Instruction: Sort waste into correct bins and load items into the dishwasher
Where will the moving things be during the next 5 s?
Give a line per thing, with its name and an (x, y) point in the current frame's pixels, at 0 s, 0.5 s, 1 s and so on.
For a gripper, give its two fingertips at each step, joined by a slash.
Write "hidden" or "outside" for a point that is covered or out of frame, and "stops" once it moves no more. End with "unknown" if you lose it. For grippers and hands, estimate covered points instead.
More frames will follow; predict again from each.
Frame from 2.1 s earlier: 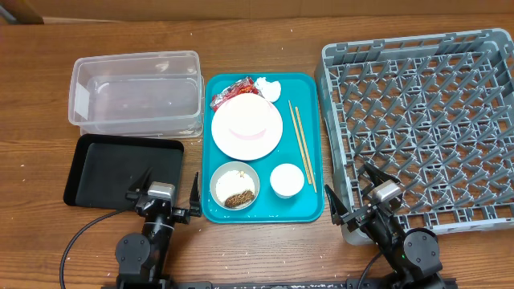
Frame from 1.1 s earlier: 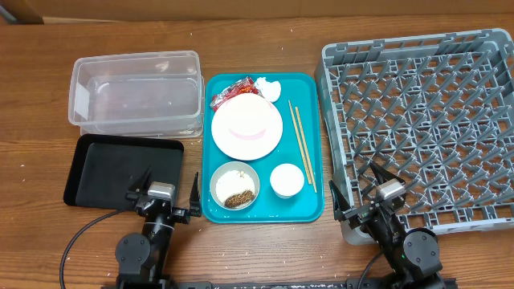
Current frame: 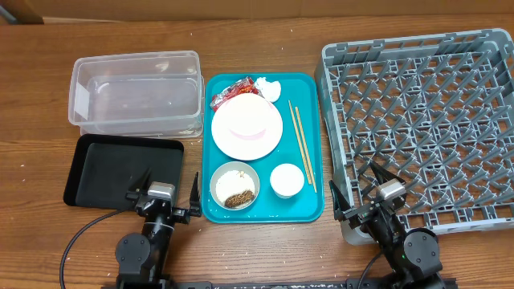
white cup: (287, 180) (287, 180) (287, 180) (287, 180) (287, 180) (284, 180) (278, 159) (259, 119) (278, 119) (319, 128) (349, 150)
robot's left gripper: (153, 166)/(196, 174) (153, 167)/(196, 173) (173, 163)/(213, 181) (175, 146)/(215, 157) (233, 170)/(261, 180) (264, 166)/(278, 173) (272, 159)/(272, 159) (237, 110)/(237, 110) (261, 122)/(261, 122) (254, 125)/(258, 121) (216, 129)/(231, 125)
robot's right gripper: (331, 180)/(370, 162) (331, 181)/(369, 163) (326, 190)/(362, 166) (324, 146)/(366, 128) (310, 127)/(348, 125) (332, 117)/(368, 129) (333, 120)/(368, 132) (294, 127)/(313, 113) (262, 142)/(273, 122) (283, 138)/(294, 125) (357, 169)/(382, 179)

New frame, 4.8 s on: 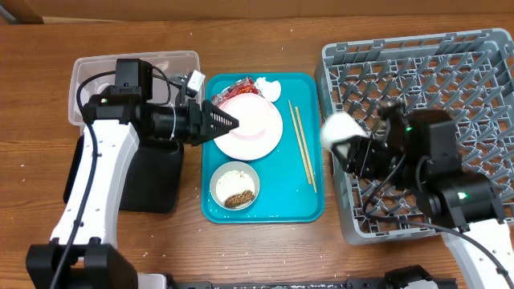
white cup: (343, 134) (359, 174) (365, 187) stops
grey bowl: (234, 185) (234, 185) (234, 185) (234, 185) (234, 185) (236, 180) (201, 166) (176, 159) (156, 153) (154, 144) (161, 143)
white rice: (234, 184) (234, 184) (234, 184) (234, 184) hidden hidden hidden hidden (137, 181) (136, 178) (133, 177)
brown food piece: (239, 199) (239, 199) (239, 199) (239, 199) (239, 199) hidden (190, 173) (171, 170) (148, 168) (148, 194) (143, 199)
robot's left gripper: (229, 129)/(238, 123) (202, 129)/(224, 129) (187, 137)/(211, 137) (207, 154)/(230, 158) (259, 182)/(276, 192) (259, 192)/(259, 192) (229, 165)/(229, 165) (185, 160)/(185, 160) (154, 149)/(154, 149) (131, 142)/(131, 142) (134, 145)/(134, 145)
robot's right gripper: (335, 148)/(357, 152) (363, 178)/(393, 191) (344, 128)/(382, 139) (300, 130)/(338, 131) (322, 116)/(360, 131) (323, 119)/(361, 134) (336, 118)/(374, 136) (361, 113)/(398, 136) (361, 114)/(398, 137) (361, 120)/(399, 143) (361, 120)/(399, 143)

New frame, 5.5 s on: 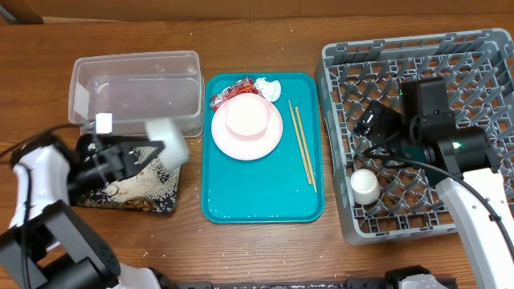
grey bowl: (167, 143) (225, 155) (231, 167) (237, 178) stops
red wrapper: (233, 92) (233, 92) hidden hidden hidden hidden (218, 83) (200, 90) (180, 98) stops
crumpled white napkin: (268, 89) (268, 89) (268, 89) (268, 89) (268, 89) (268, 89) (265, 81) (263, 78) (263, 78) hidden (256, 76)
robot's left gripper: (165, 142)/(165, 142) (237, 167)/(237, 167) (246, 179)/(256, 182) (239, 110)/(263, 113) (235, 76)/(259, 80) (248, 79)/(249, 79) (243, 59)/(243, 59) (173, 61)/(173, 61) (205, 49)/(227, 51) (259, 79)/(281, 85) (267, 76)/(267, 76)

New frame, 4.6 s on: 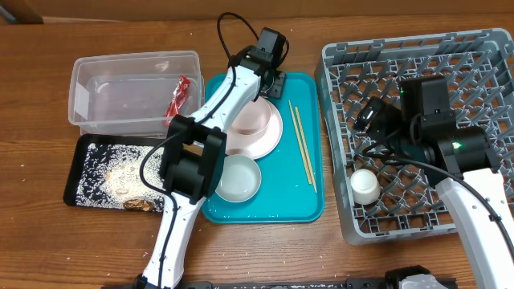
crumpled white napkin: hidden (256, 76) (150, 98) (145, 114) hidden (145, 114) hidden hidden (145, 114) stops
robot's left gripper: (258, 82)/(277, 87) (259, 69)/(260, 69) (145, 83)/(166, 77) (121, 86)/(171, 78) (157, 98)/(210, 100) (165, 43)/(223, 58) (152, 101)/(205, 117) (135, 164)/(182, 167) (155, 167)/(196, 172) stops
robot's right gripper: (361, 115)/(398, 138) (361, 117)/(399, 140) (361, 118)/(399, 141) (361, 118)/(399, 141) (361, 118)/(399, 141) (361, 118)/(399, 141) (361, 118)/(399, 141) (361, 118)/(399, 141) (361, 118)/(399, 141) (361, 118)/(399, 141) (339, 107)/(371, 124)

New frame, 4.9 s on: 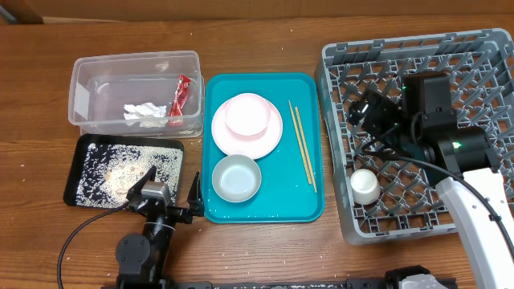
grey bowl: (237, 178) (237, 178) (237, 178) (237, 178) (237, 178) (247, 188) (317, 157) (402, 116) (444, 96) (406, 91) (379, 97)
robot's right gripper: (349, 107)/(385, 128) (258, 170)/(298, 159) (257, 172)/(282, 162) (259, 174)/(280, 161) (258, 179)/(271, 170) (267, 177)/(267, 177) (315, 134)/(316, 134) (445, 105)/(445, 105) (452, 110)/(452, 110) (417, 107)/(418, 107) (391, 121)/(393, 121)

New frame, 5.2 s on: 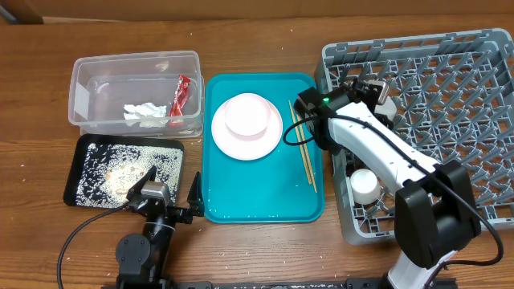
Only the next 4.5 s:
wooden chopstick: (300, 142) (300, 142) (300, 142) (300, 142) (301, 142) (301, 141) (294, 136) (304, 127) (336, 112) hidden
wooden chopstick: (306, 149) (306, 149) (306, 149) (306, 149) (306, 149) (305, 148) (301, 141) (296, 137) (289, 136) (288, 136)
robot's right gripper: (390, 126)/(394, 127) (312, 133)/(327, 132) (290, 147)/(309, 142) (292, 154)/(302, 150) (297, 158)/(305, 155) (295, 149)/(309, 144) (303, 155)/(304, 155) (305, 108)/(305, 108) (347, 115)/(350, 115) (299, 130)/(317, 125)

